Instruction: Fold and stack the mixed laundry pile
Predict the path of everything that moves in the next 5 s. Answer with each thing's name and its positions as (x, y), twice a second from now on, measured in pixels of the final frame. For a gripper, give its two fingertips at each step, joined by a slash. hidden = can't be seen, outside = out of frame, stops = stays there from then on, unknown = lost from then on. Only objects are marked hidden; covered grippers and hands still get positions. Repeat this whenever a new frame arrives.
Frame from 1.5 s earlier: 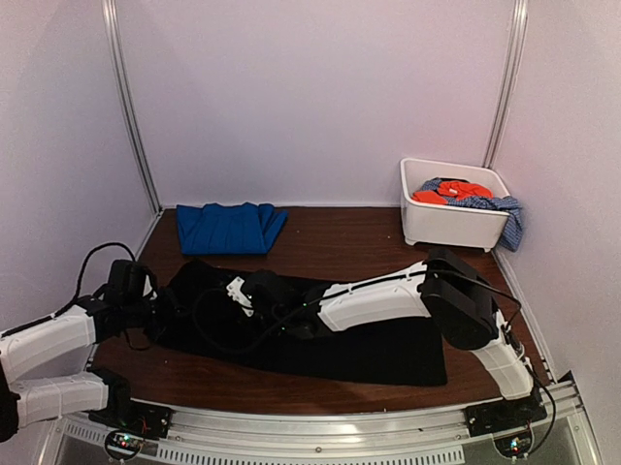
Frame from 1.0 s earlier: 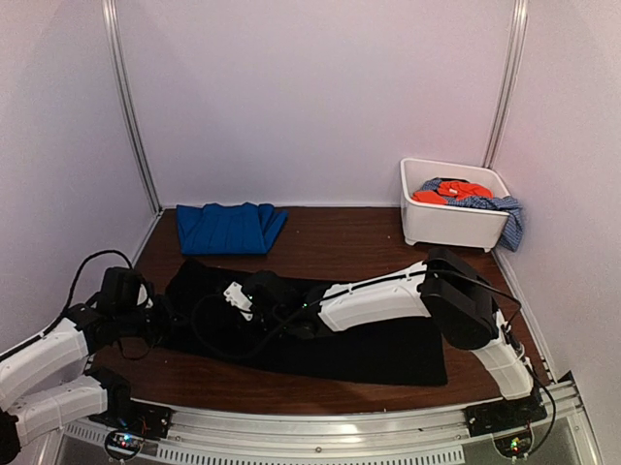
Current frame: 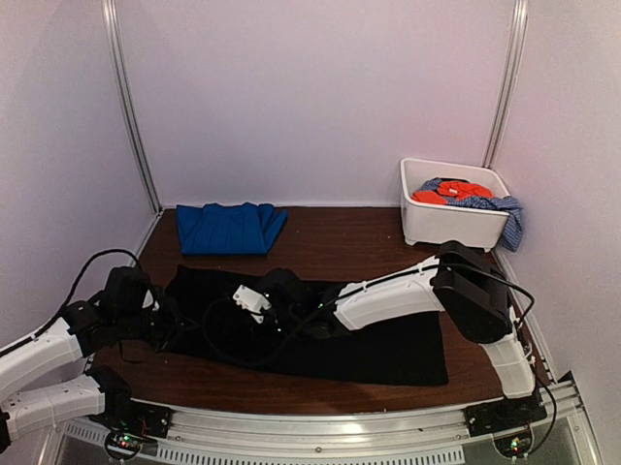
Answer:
robot's left gripper: (197, 326)/(197, 326) (207, 341)/(207, 341) (205, 337)/(205, 337) (205, 314)/(205, 314) (208, 311)/(208, 311) (215, 315)/(215, 315) (213, 314)/(213, 314) (208, 293)/(208, 293) (203, 296)/(215, 286) (187, 282)/(212, 267) (220, 301)/(247, 296)
robot's right gripper: (242, 330)/(243, 329) (246, 335)/(247, 334) (251, 343)/(260, 323) (265, 339)/(270, 329) (252, 341)/(259, 329) (238, 354)/(255, 321) (250, 340)/(263, 321) (258, 342)/(258, 341) (266, 332)/(266, 332) (275, 333)/(288, 320) (326, 290)/(342, 281)

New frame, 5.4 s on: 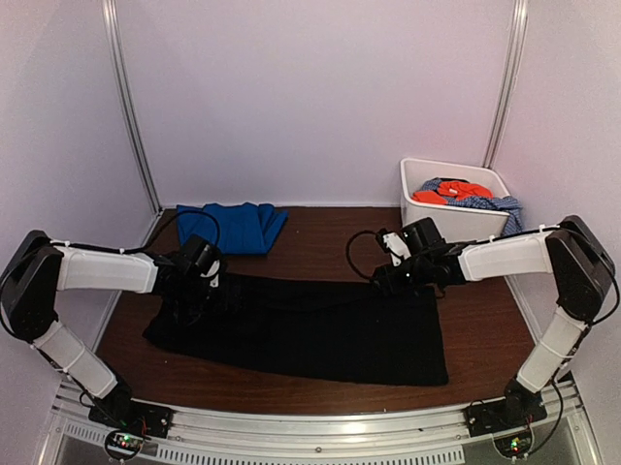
robot's left gripper: (218, 313)/(246, 310) (251, 274)/(276, 279) (316, 286)/(331, 302) (322, 282)/(336, 298) (323, 285)/(336, 301) (329, 299)/(341, 319) (325, 296)/(334, 313) (297, 299)/(303, 317) (292, 307)/(293, 309) (287, 315)/(287, 315) (283, 327)/(283, 328)
robot's right gripper: (372, 282)/(388, 276) (403, 301)/(419, 298) (422, 285)/(437, 287) (421, 292)/(435, 293) (426, 297)/(434, 298) (429, 293)/(435, 294) (433, 292)/(433, 292) (433, 291)/(433, 291) (433, 292)/(433, 292) (434, 297)/(438, 297) (432, 293)/(446, 295)

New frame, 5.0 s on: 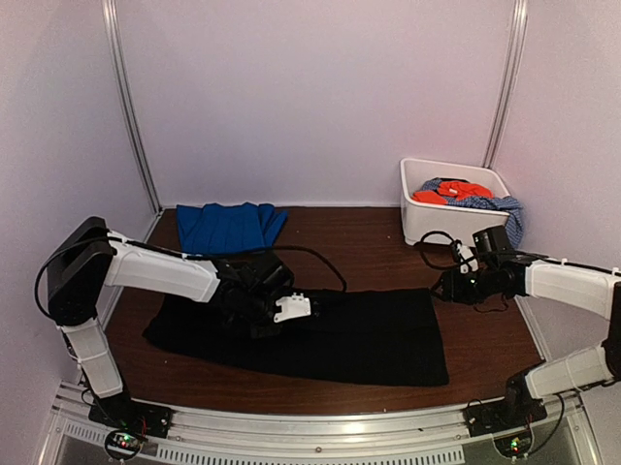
black shirt with blue starburst: (306, 333) (306, 331) (317, 332) (353, 336) (366, 332) (349, 325) (341, 327) (341, 323) (339, 314) (339, 313) (333, 301)
robot's left gripper: (283, 326)/(283, 328) (264, 276)/(273, 288) (211, 310)/(224, 311) (283, 284)/(293, 287) (338, 262)/(348, 265) (295, 224)/(308, 226) (295, 263)/(306, 268) (308, 257)/(317, 260) (280, 220)/(293, 223) (304, 277)/(314, 281) (294, 251)/(302, 253)
robot's right gripper: (431, 292)/(445, 294) (390, 291)/(402, 291) (392, 314)/(404, 313) (404, 355)/(416, 355) (408, 366)/(420, 368) (351, 369)/(362, 368) (358, 315)/(368, 312) (370, 287)/(382, 288) (347, 268)/(357, 268) (354, 267)/(365, 267) (350, 257)/(361, 257)

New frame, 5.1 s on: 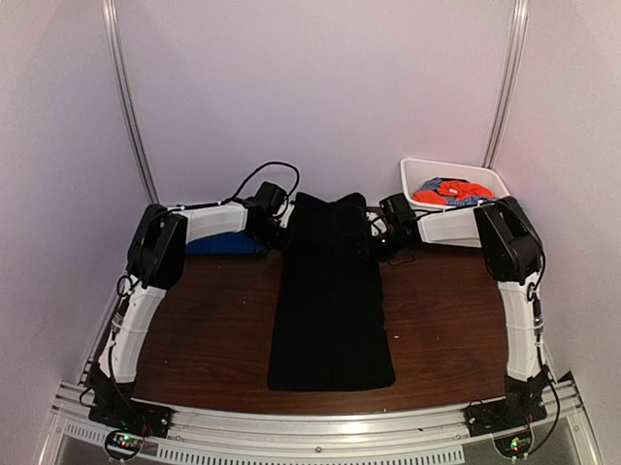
black shirt with blue starburst: (331, 297) (331, 297) (331, 297) (330, 301) (329, 302) (328, 287) (329, 273) (328, 269) stops
robot's left gripper: (287, 246)/(298, 249) (273, 297)/(286, 302) (266, 365)/(278, 369) (280, 380)/(284, 381) (276, 400)/(276, 400) (286, 320)/(286, 320) (291, 274)/(291, 274) (286, 275)/(287, 275) (293, 263)/(293, 263) (272, 251)/(287, 254) (318, 283)/(327, 286)
robot's right gripper: (352, 255)/(364, 255) (379, 298)/(392, 300) (386, 360)/(399, 362) (380, 375)/(384, 376) (381, 390)/(382, 390) (383, 316)/(384, 316) (370, 271)/(370, 271) (373, 270)/(373, 270) (364, 256)/(367, 257) (367, 239)/(382, 242) (366, 284)/(375, 288)

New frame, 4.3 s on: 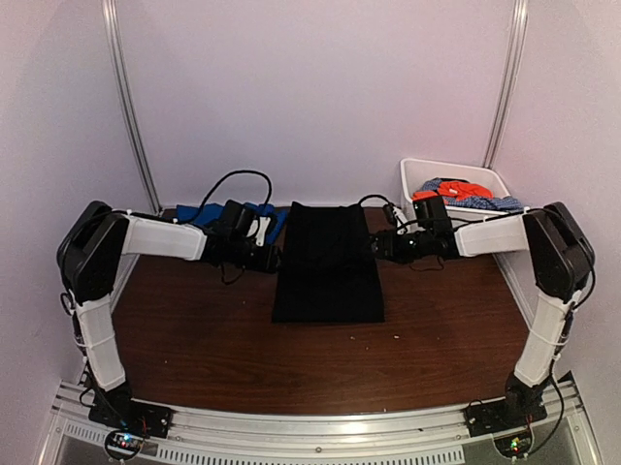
black shirt with blue starburst: (327, 265) (327, 265) (327, 265) (327, 266) (327, 267) (327, 267) (327, 267) (327, 267) (327, 267) (327, 282) (324, 295)
robot's left gripper: (273, 262)/(286, 264) (309, 280)/(319, 283) (324, 243)/(334, 245) (298, 270)/(308, 273) (294, 319)/(302, 321) (291, 313)/(300, 316) (288, 313)/(297, 315) (266, 322)/(277, 325) (277, 322)/(285, 323) (282, 334)/(282, 334) (265, 332)/(265, 332)
robot's right gripper: (362, 249)/(377, 253) (369, 279)/(379, 283) (365, 289)/(373, 292) (350, 294)/(357, 297) (358, 316)/(363, 318) (355, 264)/(360, 266) (356, 227)/(361, 229) (376, 270)/(386, 273) (375, 311)/(385, 314) (379, 322)/(379, 322) (390, 315)/(390, 316)

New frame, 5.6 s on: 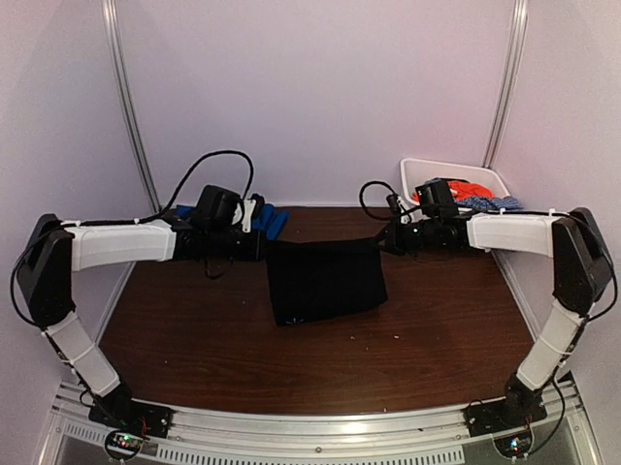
black shirt with blue starburst: (326, 280) (326, 282) (321, 300) (319, 291) (318, 289) stops
robot's left gripper: (272, 249)/(272, 249) (286, 266)/(286, 266) (274, 264)/(274, 264) (271, 270)/(271, 270) (246, 244)/(261, 244) (327, 238)/(338, 247) (335, 245)/(343, 258) (339, 253)/(339, 253) (323, 237)/(332, 245) (275, 212)/(287, 217) (268, 242)/(281, 247)
robot's right gripper: (371, 244)/(371, 244) (362, 260)/(362, 260) (362, 262)/(362, 262) (351, 263)/(353, 264) (367, 233)/(377, 236) (367, 284)/(378, 289) (362, 297)/(373, 301) (362, 303)/(369, 305) (365, 309)/(369, 311) (361, 257)/(371, 259) (344, 272)/(353, 274)

